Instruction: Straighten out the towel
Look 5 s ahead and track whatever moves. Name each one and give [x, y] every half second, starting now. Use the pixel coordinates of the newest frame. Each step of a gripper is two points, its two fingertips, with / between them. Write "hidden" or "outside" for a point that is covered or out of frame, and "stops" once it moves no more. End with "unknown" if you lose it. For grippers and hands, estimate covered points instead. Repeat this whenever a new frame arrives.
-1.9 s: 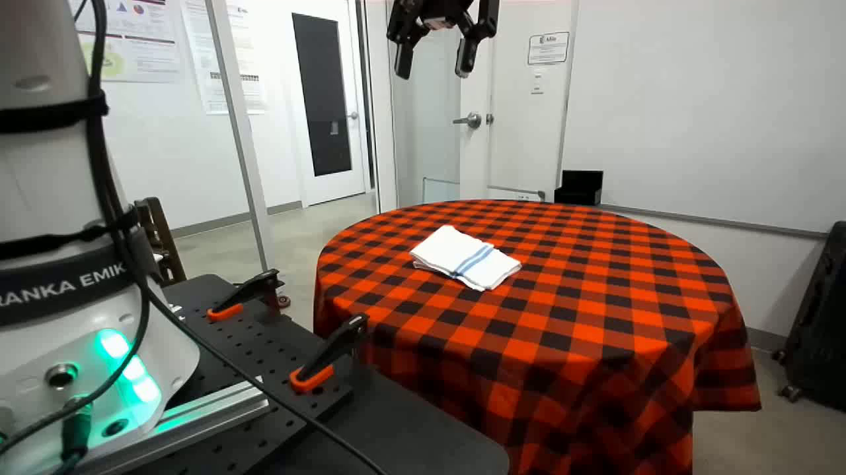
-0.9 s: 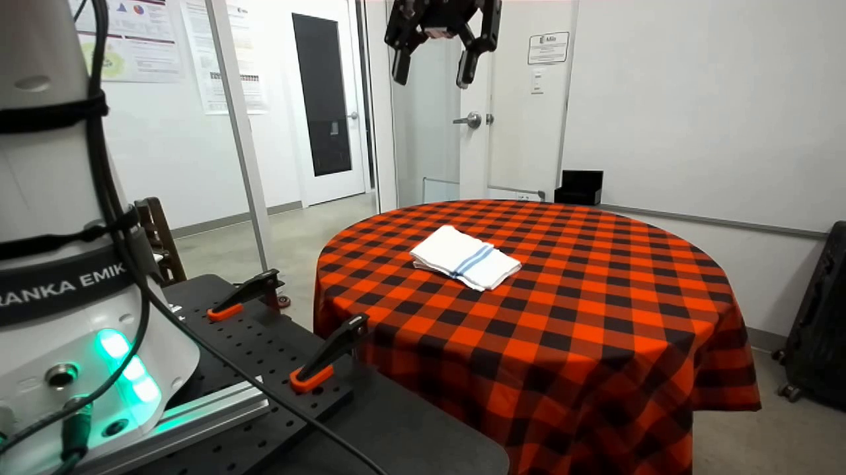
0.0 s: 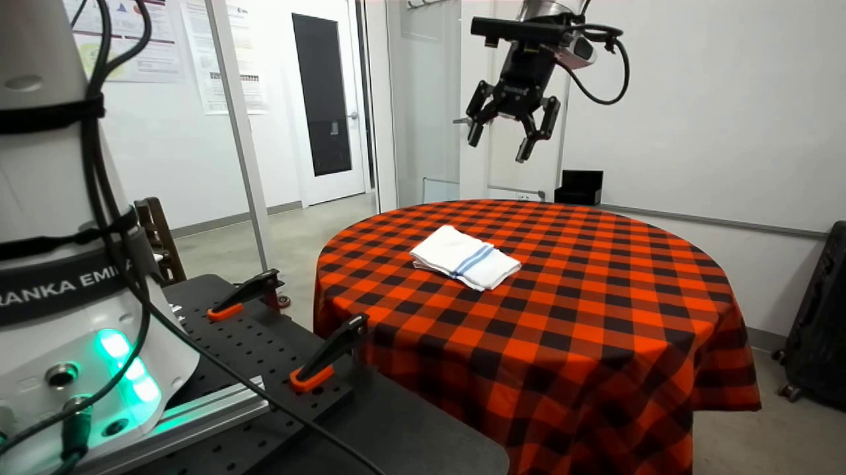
white towel with blue stripes: [465, 257] [465, 257] [465, 257] [465, 257] [465, 257] [464, 257] [463, 256] [463, 255] [489, 233] [514, 211] [538, 189]
gripper: [519, 165]/[475, 151] [549, 207]/[507, 192] [567, 239]/[526, 221] [552, 269]/[518, 245] [535, 274]/[505, 248] [522, 279]/[501, 261] [511, 269]/[509, 266] [496, 255]/[495, 254] [528, 209]/[527, 209] [544, 147]/[543, 147] [569, 82]/[567, 83]

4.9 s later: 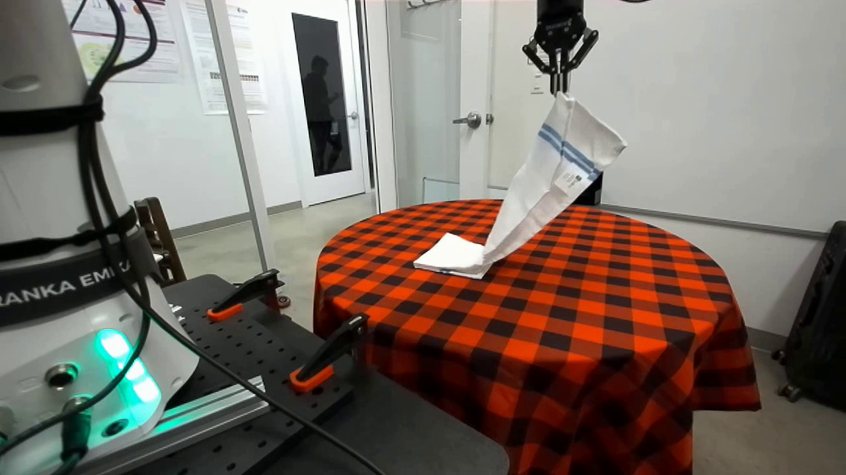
white towel with blue stripes: [533, 195] [552, 172] [570, 149] [592, 125] [624, 114] [635, 124] [623, 126] [610, 113] [664, 115] [696, 145] [632, 183]
gripper: [561, 98]/[559, 98] [588, 54]/[587, 55] [607, 42]/[606, 43] outside outside outside outside outside outside outside outside

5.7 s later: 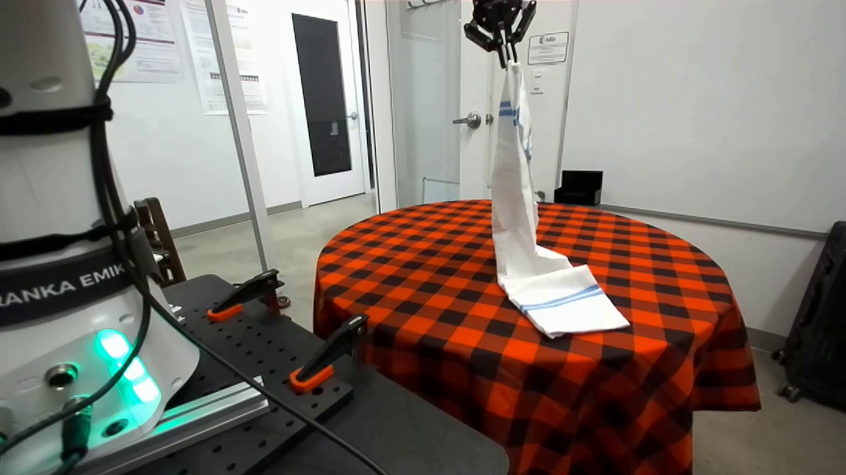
white towel with blue stripes: [538, 239] [530, 243] [522, 247] [525, 255] [524, 259] [526, 260] [527, 268] [532, 276] stops
gripper: [514, 68]/[512, 68] [474, 89]/[473, 90] [462, 105]/[461, 106] [464, 128]/[463, 129] [473, 152]/[472, 152] [475, 160]/[474, 160] [478, 152]/[472, 155] [482, 149]/[462, 157] [505, 140]/[473, 145] [539, 134]/[498, 134] [526, 115]/[486, 106]

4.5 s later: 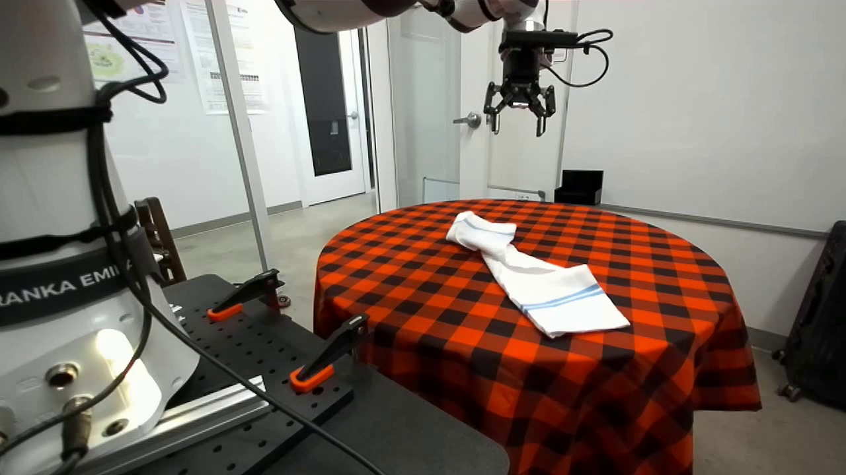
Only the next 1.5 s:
gripper: [538, 135]/[498, 135] [527, 117]/[486, 109] [557, 85]/[516, 77] [577, 79]/[535, 74]

